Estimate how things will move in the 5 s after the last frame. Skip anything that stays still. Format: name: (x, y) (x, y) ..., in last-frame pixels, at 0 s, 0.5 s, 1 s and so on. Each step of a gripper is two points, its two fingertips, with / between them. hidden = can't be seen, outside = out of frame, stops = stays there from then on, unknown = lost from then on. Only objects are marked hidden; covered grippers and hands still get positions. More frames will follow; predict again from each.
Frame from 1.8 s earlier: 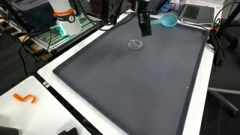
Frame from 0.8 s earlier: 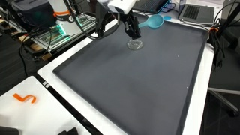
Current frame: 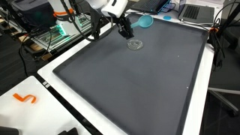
teal measuring scoop: (143, 22) (141, 20) (140, 17) (141, 18) (143, 19) (144, 19) (146, 18) (149, 15) (154, 13) (158, 12) (162, 11)
gripper: (129, 34)/(127, 26) (127, 32)/(125, 25) (127, 30)/(124, 22) (127, 29)/(125, 22) (128, 27)/(127, 21) (128, 23)/(129, 18) (130, 20)/(131, 16) (134, 15)/(134, 12) (138, 11)/(139, 9) (142, 11)/(142, 8) (145, 9)/(145, 7)

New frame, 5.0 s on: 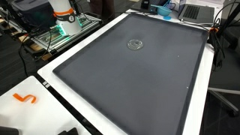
teal measuring scoop: (162, 11) (162, 11) (162, 11) (153, 19) (140, 29) (132, 34) (129, 37) (128, 39) (128, 39) (129, 39) (130, 40)
gripper: (145, 9)/(145, 7) (145, 9)/(146, 7) (145, 10)/(145, 7) (138, 17)/(140, 14) (124, 26)/(127, 23) (116, 32)/(120, 29) (115, 35)/(118, 31) (114, 37)/(116, 33) (113, 39)/(115, 35) (114, 39)/(116, 34) (115, 41)/(116, 36)

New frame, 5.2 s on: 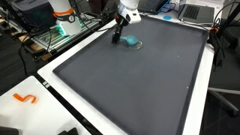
teal measuring scoop: (130, 40) (130, 40) (131, 40) (132, 40) (132, 40) (132, 41) (133, 41) (133, 41) (134, 40) (135, 38) (137, 33)
gripper: (115, 41)/(116, 36) (115, 41)/(116, 36) (115, 42)/(116, 37) (115, 42)/(116, 37) (115, 42)/(116, 37) (116, 42)/(117, 37) (117, 42)/(118, 37) (118, 42)/(119, 37) (119, 41)/(120, 36) (121, 38)/(121, 33) (122, 33)/(123, 29)

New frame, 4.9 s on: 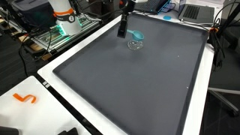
teal measuring scoop: (136, 35) (141, 29) (148, 22) (155, 19) (159, 22) (161, 23) (164, 23) (166, 24) (168, 25) (171, 26) (172, 28)
gripper: (122, 34)/(123, 30) (126, 28)/(126, 24) (134, 20)/(134, 17) (141, 17)/(141, 16) (145, 18)/(145, 17) (147, 19)/(147, 18) (149, 19)/(149, 19) (152, 20)/(151, 20) (155, 21)/(154, 20) (156, 22)/(156, 21) (156, 25)/(156, 22)

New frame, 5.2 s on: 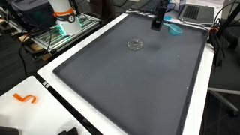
teal measuring scoop: (173, 29) (174, 31) (173, 33) (169, 33) (164, 31) (158, 29) (153, 28) (149, 26) (147, 25) stops
gripper: (156, 27)/(156, 23) (156, 30)/(157, 25) (155, 34)/(155, 27) (150, 36)/(151, 29) (144, 36)/(145, 28) (139, 36)/(140, 28) (136, 36)/(136, 28) (133, 36)/(132, 28) (132, 35)/(131, 28) (132, 34)/(132, 28) (133, 32)/(133, 26)

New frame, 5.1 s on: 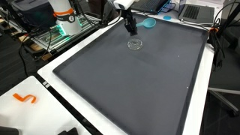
teal measuring scoop: (147, 23) (148, 23) (148, 25) (148, 25) (151, 19) (153, 14) (153, 10) (151, 9) (150, 8) (149, 10) (147, 11)
gripper: (133, 31)/(133, 25) (134, 30)/(135, 24) (134, 30)/(135, 25) (132, 30)/(134, 25) (135, 21)/(136, 17) (138, 16)/(137, 12) (139, 15)/(135, 11) (139, 15)/(133, 11) (139, 14)/(132, 11) (139, 14)/(132, 11) (135, 23)/(128, 19)

